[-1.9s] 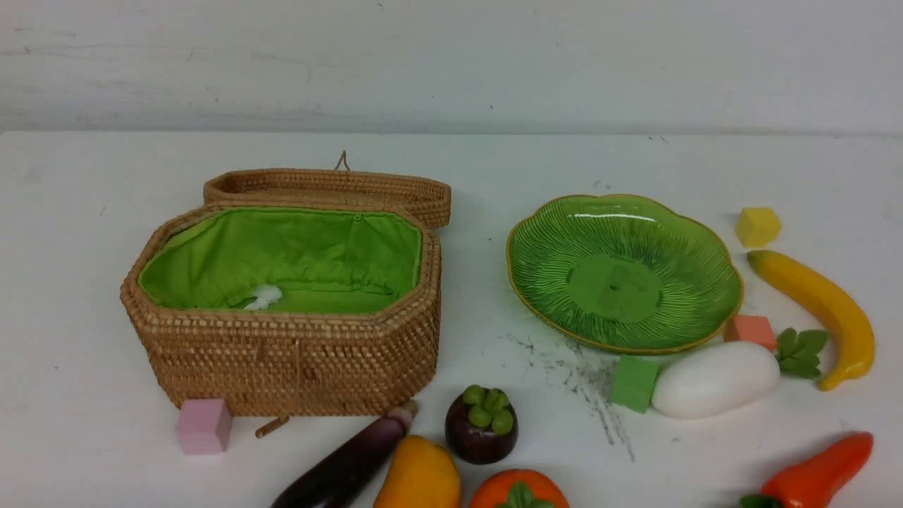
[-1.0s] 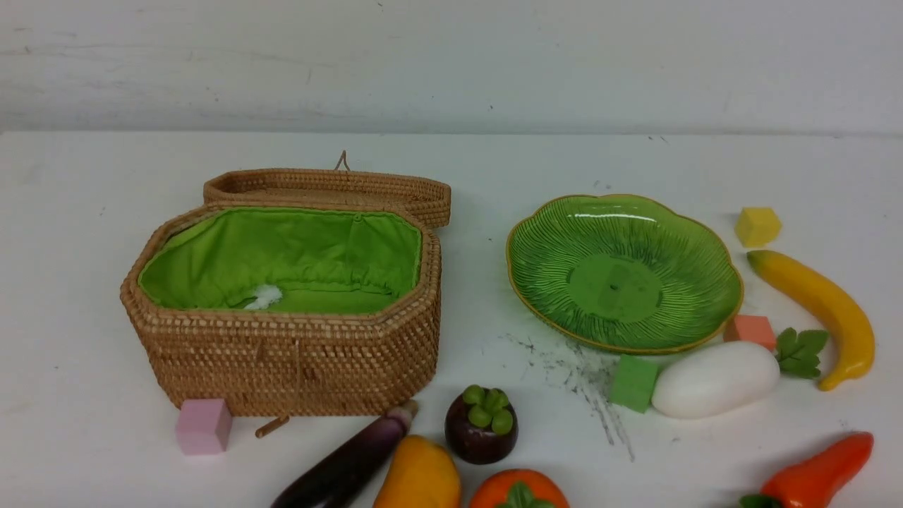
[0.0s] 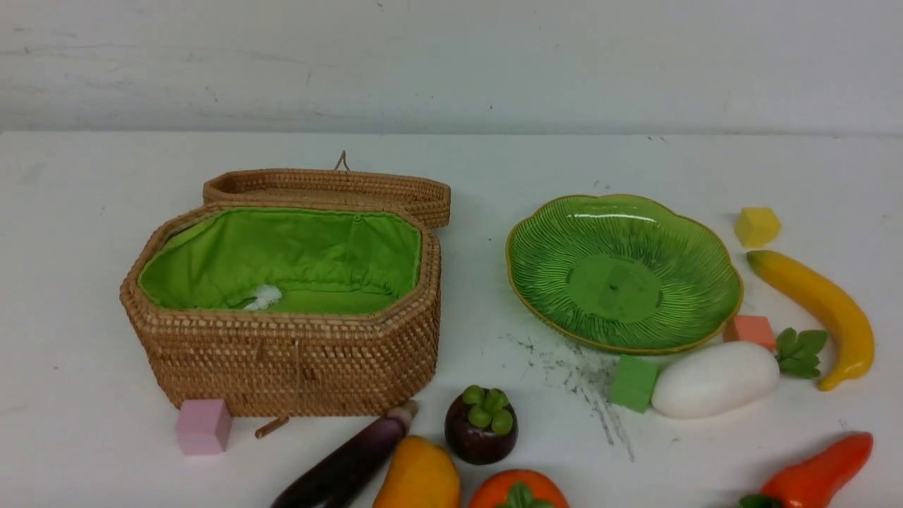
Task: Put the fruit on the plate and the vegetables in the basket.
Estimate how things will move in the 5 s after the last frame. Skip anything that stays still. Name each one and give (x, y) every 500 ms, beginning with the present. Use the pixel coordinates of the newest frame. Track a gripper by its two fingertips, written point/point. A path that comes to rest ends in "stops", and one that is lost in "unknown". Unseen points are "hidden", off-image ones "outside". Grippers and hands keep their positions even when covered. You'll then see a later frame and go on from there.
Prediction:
purple eggplant: (339, 470) (339, 470) (339, 470) (339, 470) (339, 470) (332, 468) (306, 319) (279, 253) (310, 302) stops
robot's left gripper: outside outside outside (7, 357)/(49, 353) (270, 437)/(321, 469) (311, 474)/(347, 505) (258, 332)/(292, 376) (254, 237)/(272, 280) (230, 200)/(283, 264) (272, 426)/(349, 445) (344, 491)/(419, 490)

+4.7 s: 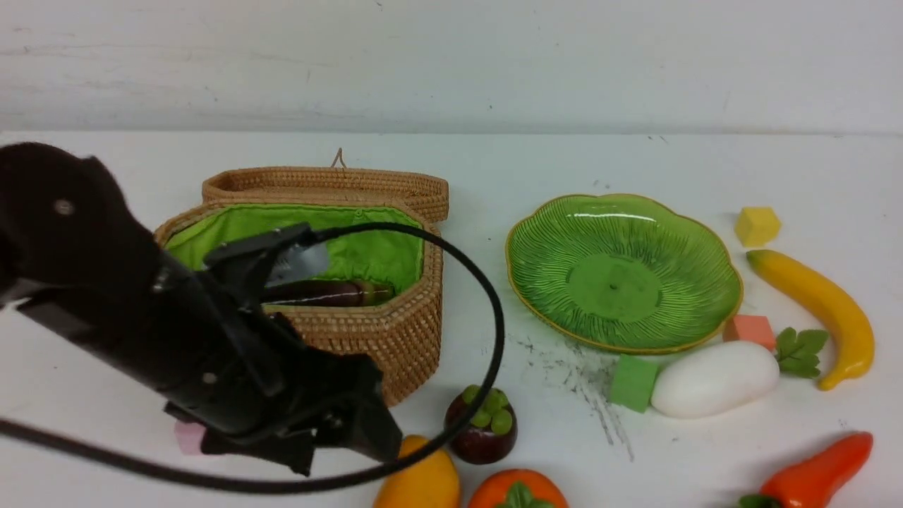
yellow-orange mango: (416, 487) (408, 480) (399, 473) (416, 418) (535, 172) (593, 229) (604, 235) (642, 286) (619, 291) (591, 278) (605, 281)
orange persimmon: (518, 507) (518, 507) (518, 507) (518, 507) (518, 507) (518, 507) (518, 507) (518, 507) (518, 507) (525, 507) (555, 411)
robot's left gripper: (307, 451)/(384, 451) outside outside (374, 486)/(439, 492) (514, 184)/(578, 192) (568, 237)/(620, 252) (554, 246)/(619, 264) (515, 243)/(584, 279) (482, 497)/outside outside outside

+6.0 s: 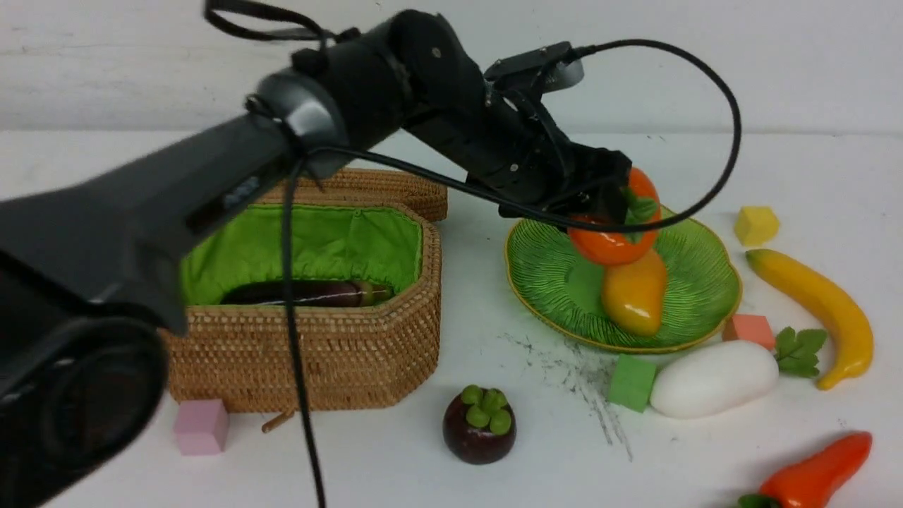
yellow-orange mango: (634, 286) (620, 284) (624, 285) (626, 285) (626, 285) (626, 285) (628, 286) (631, 287) (634, 288) (657, 285) (659, 286)
orange persimmon: (614, 216) (571, 237) (559, 249) (549, 258) stops
dark purple mangosteen: (481, 426) (481, 426) (481, 426) (483, 428) (492, 436) (500, 444) (521, 410) (549, 348) (577, 286) (610, 306) (601, 302)
robot's left gripper: (580, 223)/(626, 222) (534, 248)/(577, 244) (523, 221)/(582, 219) (450, 342)/(521, 376) (465, 390)/(529, 420) (468, 412)/(527, 440) (543, 410)/(605, 437) (571, 261)/(627, 269) (561, 282)/(617, 289) (541, 202)/(609, 212) (388, 75)/(417, 79)

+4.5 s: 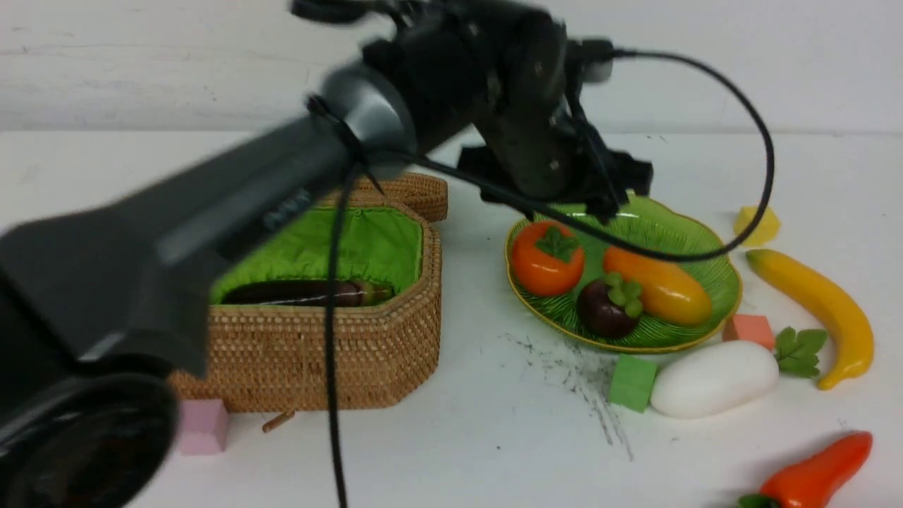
robot's left gripper: (541, 202)/(609, 212) (388, 75)/(417, 79) outside outside (151, 418)/(151, 418) outside outside stops

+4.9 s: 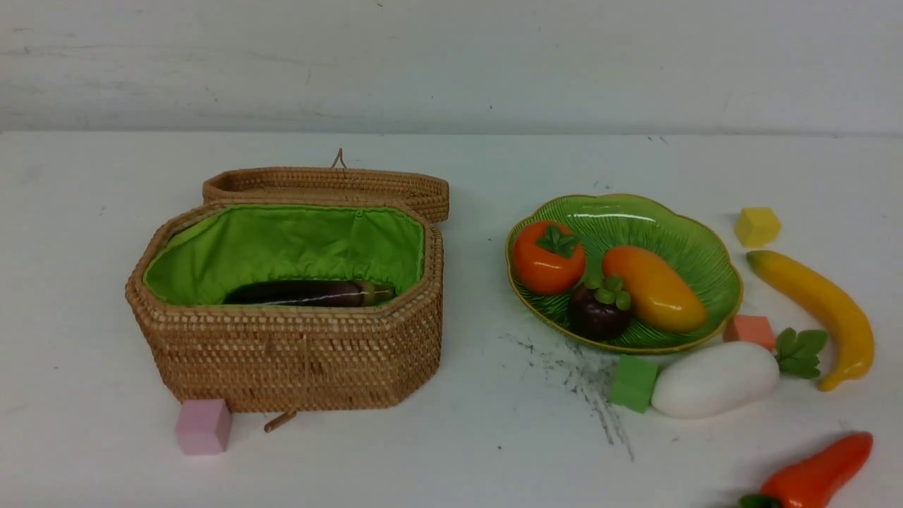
orange carrot with leaves: (807, 481) (807, 481) (808, 484) (813, 480) (720, 270) (502, 152) (313, 231) (265, 310) stops
robot's right gripper: outside outside (811, 441)/(882, 480) (784, 472)/(826, 495) (756, 194)/(796, 205) (424, 102)/(455, 86) (284, 215)/(307, 189) (285, 226)/(328, 176) (571, 120)/(593, 73) (765, 400)/(760, 336) (742, 404)/(732, 345)

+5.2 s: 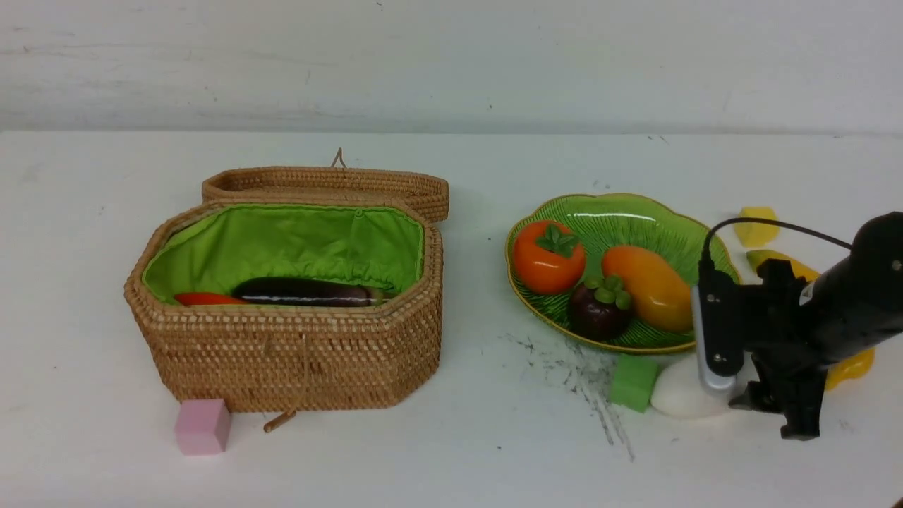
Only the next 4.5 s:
white radish with leaves: (729, 381) (728, 385) (734, 409) (735, 426) (735, 428) (736, 434) (738, 441) (736, 441) (731, 447) (736, 313)
robot's right gripper: (735, 404)/(726, 347) (735, 416)/(724, 361) (740, 425)/(728, 370) (746, 421)/(742, 405) (743, 400)/(742, 394) (776, 422)/(782, 342) (771, 428)/(776, 357) (757, 450)/(758, 381) (733, 494)/(727, 440) (734, 374)/(740, 316)

